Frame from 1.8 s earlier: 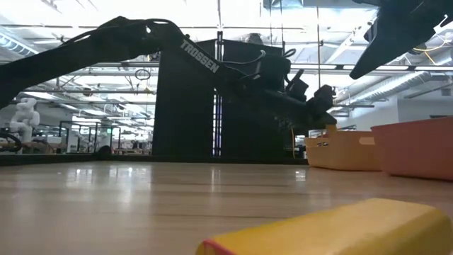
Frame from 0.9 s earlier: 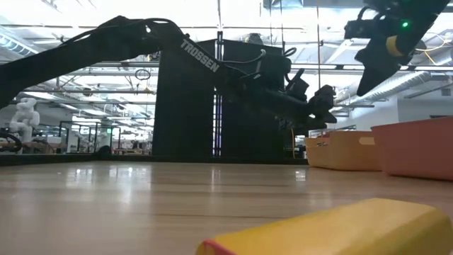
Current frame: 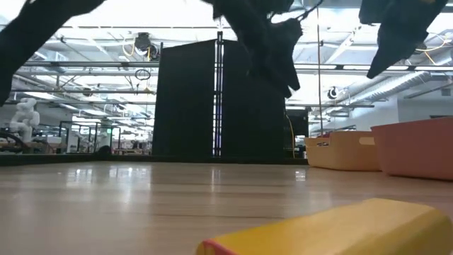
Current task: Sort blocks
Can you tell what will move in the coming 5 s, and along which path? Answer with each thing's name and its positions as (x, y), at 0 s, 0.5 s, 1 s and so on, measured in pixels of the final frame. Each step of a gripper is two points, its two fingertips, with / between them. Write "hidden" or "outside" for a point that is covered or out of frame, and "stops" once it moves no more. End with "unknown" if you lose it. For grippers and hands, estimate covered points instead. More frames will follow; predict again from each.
yellow block with red-edged end: (335, 237) (335, 237) (335, 237) (339, 242) (327, 237) (309, 176) (322, 112) (323, 114) (323, 115) (323, 120) hidden
robot's left gripper: (292, 86)/(300, 79) (327, 13)/outside (392, 98)/outside (418, 228)/outside (333, 238)/outside (325, 215)/(347, 225) (334, 94)/(342, 93) (315, 90)/(319, 86) (327, 104)/(330, 99) (327, 108)/(332, 100) (325, 92)/(329, 80)
robot's right gripper: (370, 78)/(370, 78) (394, 48)/(394, 48) (419, 29)/(419, 29) (419, 29)/(419, 29) (418, 27)/(418, 27) (418, 27)/(418, 27) (428, 35)/(428, 35) (394, 46)/(394, 46) (367, 69)/(367, 69) (367, 76)/(367, 76) (369, 78)/(369, 78)

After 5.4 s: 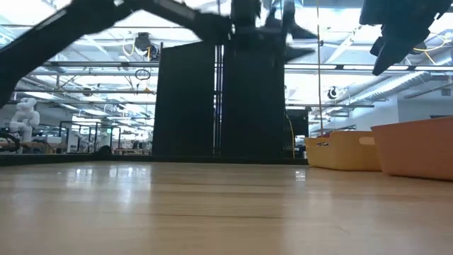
robot's left gripper: (315, 45)/(320, 32) outside outside (160, 13)/outside (132, 31)/(131, 16) (130, 36)/(128, 21) (129, 51)/(124, 36) (129, 64)/(126, 53) (128, 69)/(127, 58) stops
robot's right gripper: (375, 75)/(375, 75) (377, 63)/(377, 63) (349, 63)/(349, 63) (331, 61)/(331, 61) (346, 74)/(346, 74) (360, 72)/(360, 72) (373, 51)/(373, 51) (367, 63)/(367, 63) (359, 74)/(359, 74) stops

